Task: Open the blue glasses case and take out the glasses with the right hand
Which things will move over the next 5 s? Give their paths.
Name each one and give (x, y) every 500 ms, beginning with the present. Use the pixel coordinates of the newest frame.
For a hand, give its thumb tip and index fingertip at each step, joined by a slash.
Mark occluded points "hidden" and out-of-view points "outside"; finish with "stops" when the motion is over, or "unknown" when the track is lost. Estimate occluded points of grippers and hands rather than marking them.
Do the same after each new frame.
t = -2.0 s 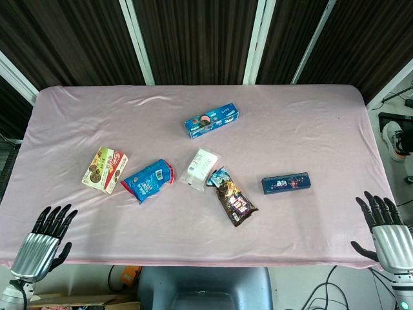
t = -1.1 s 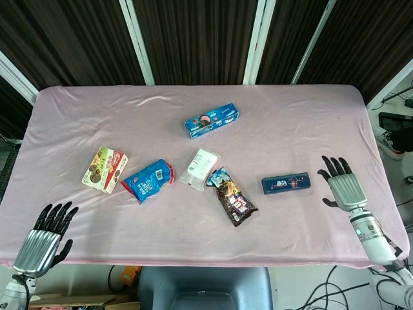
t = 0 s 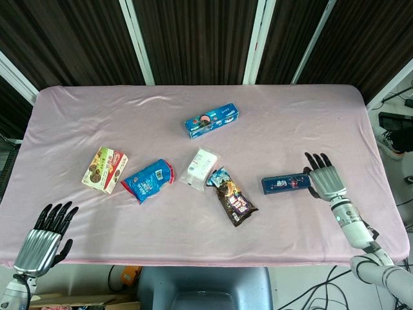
blue glasses case: (286, 183) (286, 183) (286, 182) (285, 178) (284, 173) (284, 173) (281, 174) (275, 183) (274, 199) (291, 207) (305, 202)
thin-framed glasses: hidden hidden hidden (286, 182) (286, 182) (286, 182) (284, 183) (282, 189) (284, 197) (297, 200) (300, 191)
right robot hand: (308, 187)/(304, 171) (308, 187)/(303, 172) (309, 181)/(304, 171) (310, 170)/(308, 151) (306, 170)/(305, 139) (292, 195)/(285, 170) (281, 207)/(272, 184) (282, 221)/(272, 198) (300, 237)/(287, 215) (324, 231)/(312, 211) (322, 205)/(314, 188)

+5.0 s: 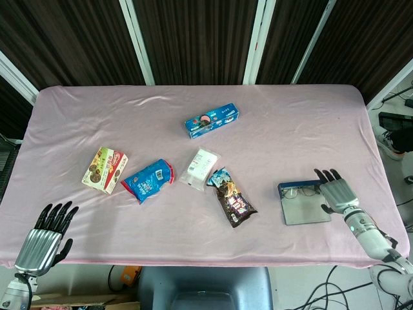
blue glasses case: (305, 202) (307, 198) (307, 198) (307, 198) (307, 198) (306, 196) (298, 190) (291, 187) (298, 177) (303, 169) (303, 169)
thin-framed glasses: (300, 191) (299, 189) (299, 189) (299, 189) (299, 189) (299, 188) (295, 184) (290, 196) (296, 211) stops
right robot hand: (322, 205)/(314, 188) (320, 202)/(313, 182) (308, 187)/(302, 172) (305, 185)/(300, 174) (302, 185)/(299, 175) (301, 183)/(298, 174) (296, 177)/(294, 167) (291, 175)/(288, 163) (299, 166)/(296, 150) (304, 164)/(300, 144) (299, 195)/(287, 171)

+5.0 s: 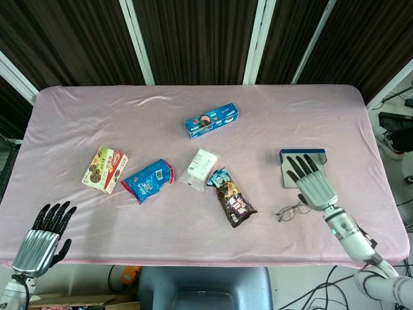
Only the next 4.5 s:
thin-framed glasses: (296, 211) (296, 211) (296, 211) (296, 211) (296, 210) (282, 209) (249, 212) (200, 218) (185, 222) (185, 222)
left robot hand: (70, 240)/(76, 207) (70, 240)/(77, 207) (69, 239)/(75, 206) (69, 239)/(75, 206) (68, 239)/(75, 207) (68, 240)/(74, 207) (65, 240)/(71, 207) (58, 239)/(62, 205) (55, 241)/(59, 207) (54, 241)/(58, 207)
right robot hand: (299, 195)/(287, 171) (308, 215)/(297, 195) (299, 212)/(292, 198) (297, 210)/(290, 199) (295, 209)/(290, 200) (281, 208)/(276, 199) (247, 207)/(242, 198) (199, 216)/(194, 205) (199, 219)/(188, 199) (221, 217)/(203, 187)

